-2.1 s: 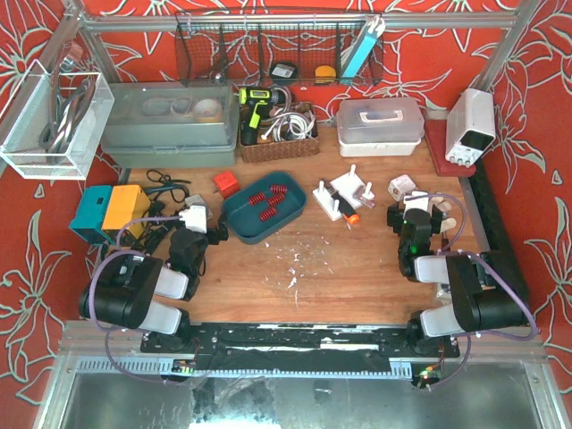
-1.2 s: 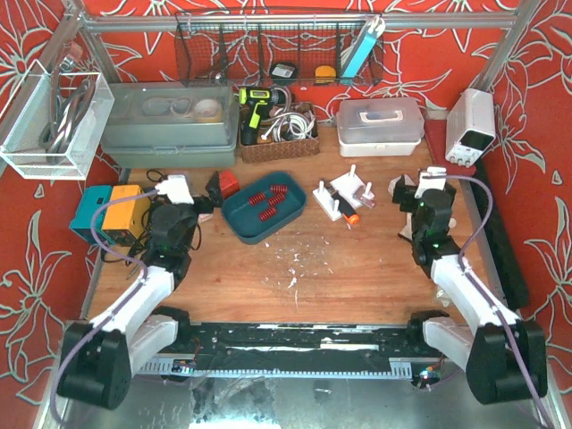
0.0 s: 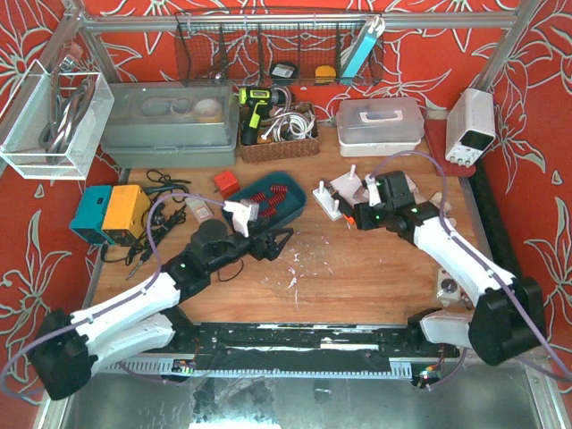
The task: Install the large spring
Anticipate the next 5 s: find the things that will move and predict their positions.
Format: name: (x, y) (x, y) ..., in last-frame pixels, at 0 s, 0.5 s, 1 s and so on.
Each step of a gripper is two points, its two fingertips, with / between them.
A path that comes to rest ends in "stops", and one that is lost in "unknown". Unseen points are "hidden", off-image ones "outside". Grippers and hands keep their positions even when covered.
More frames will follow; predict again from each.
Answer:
black and orange screwdriver: (343, 206) (343, 206) (343, 206) (343, 206) (349, 199) hidden hidden hidden hidden (391, 213) (391, 213)
left gripper: (273, 217)/(293, 231) (265, 223)/(292, 240) (251, 219)/(283, 236) (254, 220)/(284, 238) (252, 219)/(283, 237) (250, 219)/(281, 236) (247, 219)/(279, 235) (248, 220)/(281, 237) (253, 221)/(285, 241) (255, 222)/(287, 243) (260, 224)/(290, 247)
right gripper: (352, 213)/(362, 198) (340, 212)/(354, 198) (338, 211)/(351, 201) (340, 209)/(348, 203) (345, 203)/(353, 197) (361, 204)/(369, 200) (380, 214)/(390, 212) (382, 212)/(391, 210) (384, 213)/(397, 211) (377, 209)/(393, 204) (363, 199)/(377, 188)

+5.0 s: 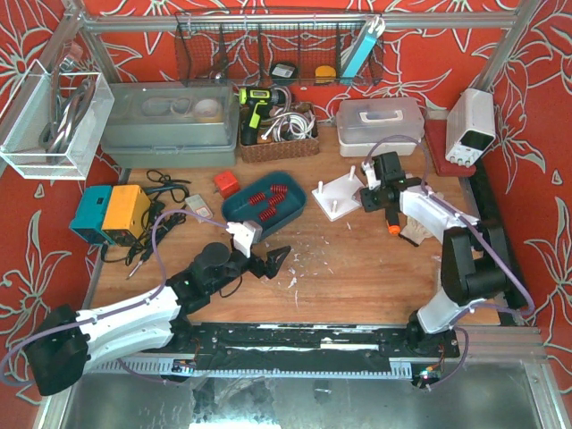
small metal bracket: (363, 198) hidden hidden hidden hidden hidden hidden hidden (425, 243) hidden hidden
left gripper: (260, 224)/(290, 247) (260, 224)/(291, 247) (261, 225)/(292, 247) (259, 223)/(290, 245) (258, 223)/(290, 245) (258, 223)/(290, 245) (258, 223)/(289, 245) (257, 223)/(289, 244) (256, 222)/(287, 243) (251, 206)/(277, 221) (250, 197)/(270, 207)
right gripper: (363, 198)/(376, 188) (358, 202)/(370, 192) (358, 204)/(368, 195) (358, 202)/(365, 197) (358, 199)/(365, 194) (373, 203)/(380, 199) (397, 222)/(404, 218) (413, 243)/(419, 236) (407, 237)/(419, 227) (372, 229)/(381, 216) (344, 225)/(347, 211)

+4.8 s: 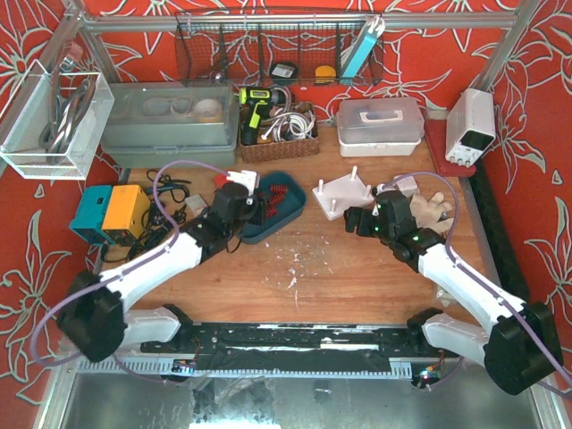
large red spring: (267, 214) hidden hidden hidden (268, 201) (277, 210) (289, 243) (289, 247) (292, 243) (313, 224) hidden
left gripper: (248, 193)/(269, 202) (254, 205)/(271, 215) (260, 209)/(271, 217) (262, 210)/(269, 217) (261, 203)/(269, 210) (270, 209)/(278, 217) (282, 242)/(291, 251) (282, 245)/(291, 255) (279, 242)/(291, 254) (272, 238)/(295, 255) (270, 233)/(297, 253)
right gripper: (345, 223)/(349, 210) (343, 226)/(345, 213) (341, 229)/(343, 215) (340, 230)/(342, 216) (340, 228)/(343, 215) (339, 226)/(335, 212) (306, 243)/(301, 232) (291, 251)/(285, 241) (292, 246)/(287, 239) (313, 228)/(308, 219) (336, 199)/(337, 191)

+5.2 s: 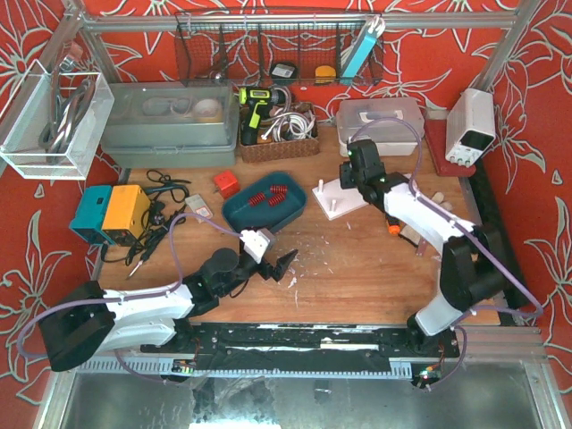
left gripper: (271, 231)/(298, 250) (271, 231)/(298, 250) (271, 231)/(299, 250) (271, 231)/(299, 250) (268, 229)/(296, 247) (260, 216)/(285, 230) (253, 197)/(273, 207) (257, 195)/(274, 204) (264, 194)/(279, 204) (270, 196)/(281, 204) (272, 197)/(280, 204)
right gripper: (347, 181)/(353, 175) (349, 169)/(359, 165) (347, 170)/(357, 166) (346, 171)/(359, 167) (348, 173)/(359, 165) (350, 198)/(353, 184) (346, 225)/(346, 211) stops

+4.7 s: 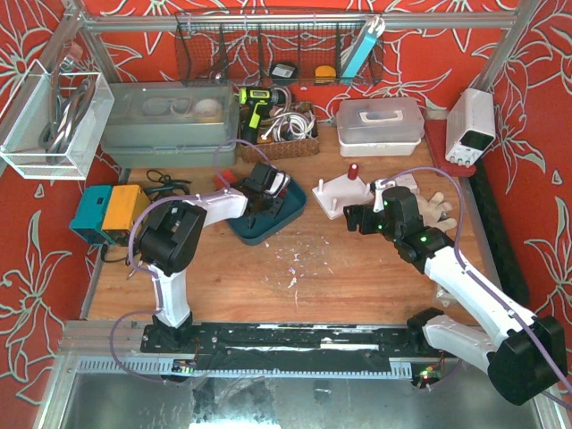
large red spring: hidden hidden hidden (277, 202) (294, 241) (298, 247) (299, 248) (312, 235) hidden hidden hidden
left gripper: (271, 197)/(280, 204) (272, 197)/(280, 204) (269, 193)/(277, 201) (270, 201)/(279, 208) (287, 240)/(297, 249) (292, 243)/(303, 255) (289, 239)/(305, 256) (284, 236)/(307, 254) (280, 231)/(307, 249) (279, 227)/(306, 246) (279, 227)/(306, 245)
right gripper: (345, 223)/(346, 208) (346, 222)/(347, 207) (347, 222)/(348, 207) (345, 224)/(341, 209) (321, 237)/(315, 225) (303, 248)/(297, 238) (302, 249)/(296, 241) (313, 238)/(308, 230) (346, 208)/(347, 201) (364, 189)/(372, 184) (361, 184)/(371, 181)

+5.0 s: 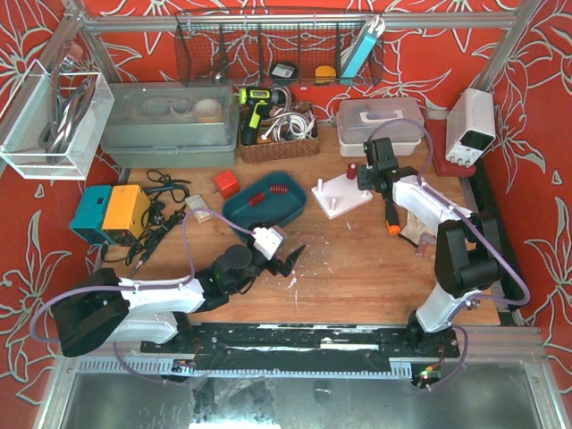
left gripper: (279, 227)/(306, 245) (279, 227)/(306, 246) (279, 227)/(306, 246) (279, 227)/(306, 247) (279, 219)/(304, 238) (254, 191)/(277, 203) (251, 187)/(270, 199) (251, 192)/(266, 204) (252, 194)/(264, 204) (253, 195)/(262, 204) (252, 198)/(260, 206)
right gripper: (361, 184)/(371, 181) (360, 187)/(371, 184) (359, 188)/(372, 183) (356, 182)/(363, 171) (344, 211)/(346, 197) (346, 225)/(345, 210) stops

